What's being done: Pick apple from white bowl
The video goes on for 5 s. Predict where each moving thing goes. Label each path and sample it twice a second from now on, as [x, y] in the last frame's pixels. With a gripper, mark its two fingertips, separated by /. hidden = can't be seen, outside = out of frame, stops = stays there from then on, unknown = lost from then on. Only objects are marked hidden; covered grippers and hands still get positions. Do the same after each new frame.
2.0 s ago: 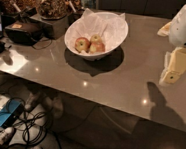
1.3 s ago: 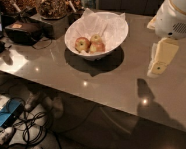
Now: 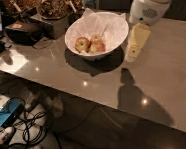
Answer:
robot gripper with yellow fingers: [129, 60]/[130, 20] [113, 52]/[118, 18] [105, 48]/[114, 19] [97, 45]/[109, 21] [94, 45]/[107, 24] [91, 45]/[106, 27] [93, 47]/[108, 33] [92, 49]/[109, 36] [92, 50]/[108, 38] [92, 51]/[107, 39] [92, 52]/[106, 39]

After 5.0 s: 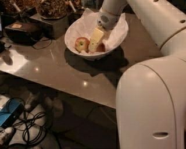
robot gripper with yellow fingers: [92, 52]/[106, 39] [91, 52]/[105, 40] [92, 54]/[105, 42] [92, 54]/[105, 42] [93, 55]/[105, 43] [93, 55]/[105, 44] [95, 55]/[103, 45] [95, 55]/[102, 45] [94, 54]/[101, 45] [92, 53]/[100, 44] [94, 52]/[101, 42]

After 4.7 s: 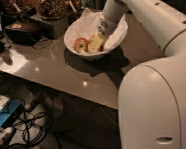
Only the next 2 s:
red-yellow apple: [96, 46] [98, 44] [96, 40] [94, 36] [91, 36]
robot gripper with yellow fingers: [92, 53]/[99, 43] [95, 51]/[101, 41] [94, 48]/[100, 38] [92, 45]/[98, 34] [90, 46]/[95, 33]

